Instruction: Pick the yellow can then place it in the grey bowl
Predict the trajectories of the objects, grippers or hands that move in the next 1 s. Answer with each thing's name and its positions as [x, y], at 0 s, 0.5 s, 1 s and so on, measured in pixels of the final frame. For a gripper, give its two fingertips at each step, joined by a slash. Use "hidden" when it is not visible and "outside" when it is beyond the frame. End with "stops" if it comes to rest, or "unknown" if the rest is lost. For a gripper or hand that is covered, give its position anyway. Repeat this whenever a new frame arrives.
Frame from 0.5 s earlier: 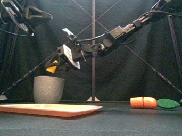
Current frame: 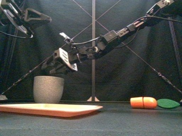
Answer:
robot's right gripper: [39, 63]/[49, 70] [55, 55]/[63, 63] [86, 38]/[89, 49]

